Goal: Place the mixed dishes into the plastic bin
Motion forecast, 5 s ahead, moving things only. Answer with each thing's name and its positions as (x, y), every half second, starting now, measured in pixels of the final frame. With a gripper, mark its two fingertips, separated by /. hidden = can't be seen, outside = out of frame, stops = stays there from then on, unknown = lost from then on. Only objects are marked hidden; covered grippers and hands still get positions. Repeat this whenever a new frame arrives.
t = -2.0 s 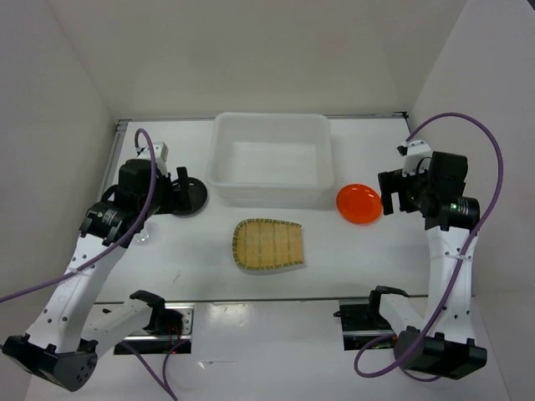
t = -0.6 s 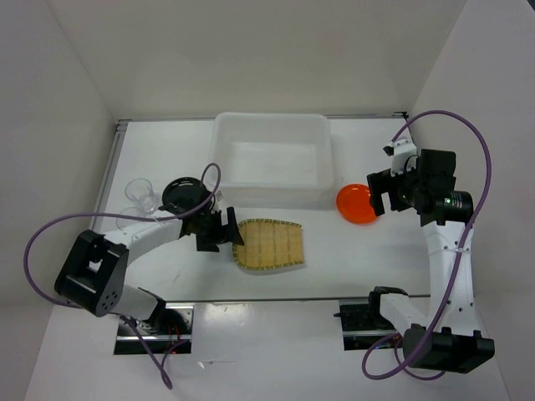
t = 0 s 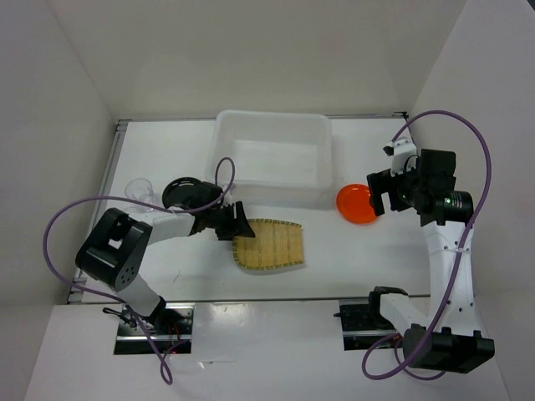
woven bamboo tray: (267, 245) (281, 246) (276, 212) (280, 151) (264, 155) (261, 160) (260, 162) (258, 162) stops
robot's left gripper: (242, 239)/(254, 236) (255, 240)/(255, 240) (254, 200)/(254, 200) (255, 138)/(255, 138) (242, 146)/(242, 146) (240, 153)/(240, 153) (225, 152)/(241, 150) (230, 148)/(247, 147) (232, 162)/(249, 158) (242, 167)/(248, 166) (243, 180)/(244, 180)

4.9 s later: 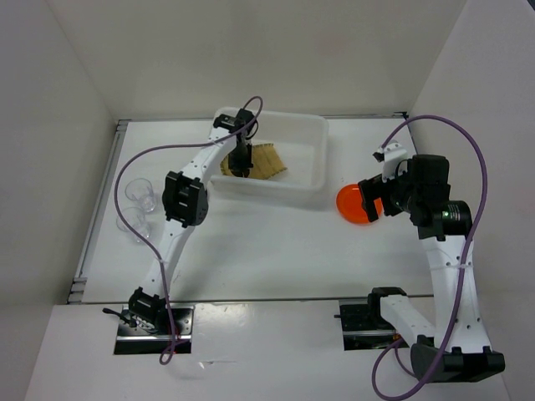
robot's left gripper: (244, 181)/(245, 181) (237, 178)/(237, 178) (229, 117)/(254, 116) (223, 161)/(251, 161) (216, 168)/(244, 167) (217, 172)/(246, 174) (217, 193)/(244, 198) (207, 197)/(234, 199) (201, 200)/(229, 199) (201, 206)/(229, 202) (201, 206)/(229, 200)
robot's right gripper: (363, 204)/(393, 190) (365, 204)/(395, 190) (373, 207)/(404, 197) (377, 221)/(405, 209) (374, 217)/(398, 204) (377, 174)/(402, 162) (376, 200)/(398, 197) (370, 215)/(390, 218) (366, 207)/(381, 212) (364, 206)/(371, 210) (366, 213)/(366, 213)

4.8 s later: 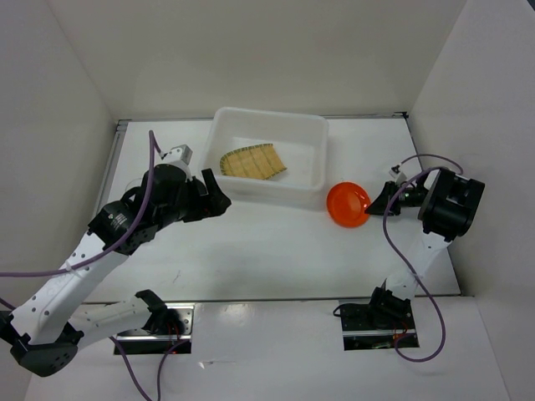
orange plate: (349, 205) (355, 211) (356, 216) (348, 214) (335, 187) (308, 164) (281, 157) (270, 150) (260, 152) (251, 159) (250, 163)
robot's left gripper: (201, 206)/(229, 201) (200, 207)/(228, 201) (193, 204)/(220, 198) (189, 206)/(217, 200) (186, 211)/(213, 204) (189, 211)/(216, 204) (179, 216)/(205, 206) (180, 216)/(202, 202) (182, 219)/(201, 201) (180, 222)/(199, 203) (176, 224)/(198, 205)
robot's right gripper: (365, 212)/(366, 213) (369, 217)/(369, 217) (381, 220)/(381, 220) (360, 217)/(360, 217) (357, 197)/(357, 197) (319, 152)/(319, 152) (304, 145)/(304, 145) (287, 148)/(287, 148) (277, 146)/(277, 146) (267, 149)/(274, 146) (272, 124)/(288, 112)

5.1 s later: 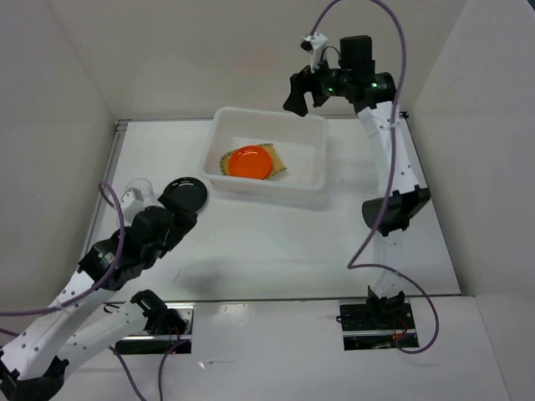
robot's left gripper: (174, 234)/(194, 214) (178, 250)/(189, 227) (184, 243)/(192, 221) (184, 230)/(192, 210) (178, 219)/(188, 201) (180, 229)/(190, 210) (177, 223)/(188, 202) (178, 221)/(189, 201) (179, 216)/(189, 197) (183, 213)/(189, 202) (187, 209)/(189, 206)
robot's right gripper: (284, 107)/(302, 90) (320, 127)/(343, 110) (321, 131)/(344, 113) (318, 130)/(338, 112) (318, 132)/(339, 114) (319, 133)/(340, 115) (321, 135)/(341, 116) (325, 135)/(346, 117) (325, 138)/(346, 120) (329, 145)/(350, 128) (335, 150)/(356, 134)

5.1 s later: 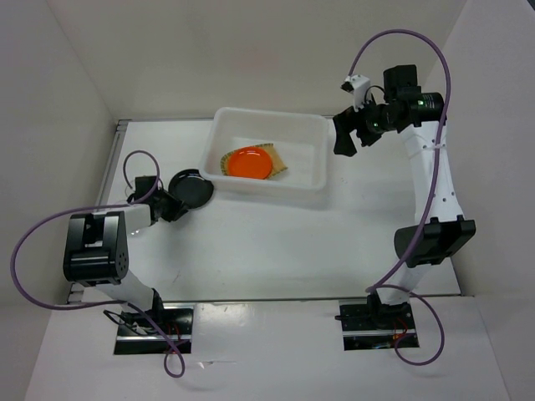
black plate: (191, 189) (195, 186) (194, 184) (190, 176) (182, 154) (193, 133) (223, 129) (250, 142) (257, 153) (255, 158) (251, 164)
robot's left gripper: (187, 209)/(189, 206) (188, 205)/(188, 205) (184, 200)/(184, 200) (179, 192)/(179, 192) (171, 173)/(171, 173) (178, 151)/(178, 151) (218, 141)/(218, 141) (238, 153)/(238, 153) (241, 165)/(241, 165) (240, 167)/(241, 166) (218, 154)/(230, 142)
robot's right gripper: (336, 151)/(357, 135) (337, 154)/(358, 138) (335, 156)/(355, 141) (334, 157)/(353, 141) (333, 157)/(352, 142) (332, 158)/(351, 143) (333, 162)/(352, 147) (335, 162)/(354, 148) stops

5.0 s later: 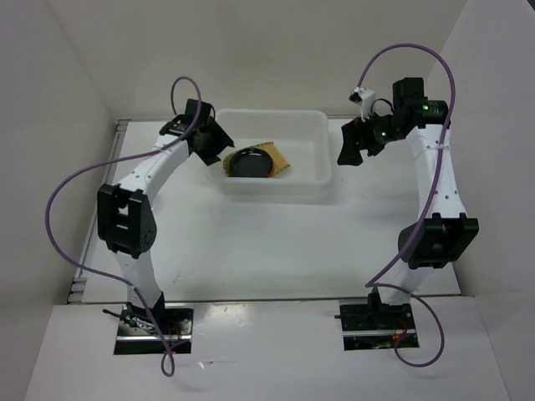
clear cup: hidden (126, 217) (126, 217) (126, 217) (126, 217) (126, 217) (126, 216) (125, 214) (149, 153) (214, 127) (261, 119)
robot's left gripper: (220, 158)/(233, 146) (127, 177)/(139, 160) (122, 219)/(133, 200) (121, 221)/(136, 208) (129, 213)/(146, 205) (129, 212)/(145, 206) (141, 214)/(142, 214) (139, 213)/(139, 213) (150, 144)/(150, 144) (226, 125)/(226, 125) (275, 119)/(275, 119)
robot's right gripper: (339, 162)/(357, 148) (336, 165)/(353, 152) (334, 174)/(349, 161) (334, 175)/(349, 163) (335, 174)/(350, 162) (336, 173)/(351, 161) (337, 168)/(352, 155) (338, 167)/(353, 155) (337, 164)/(354, 152) (345, 155)/(368, 146) (344, 149)/(366, 141)

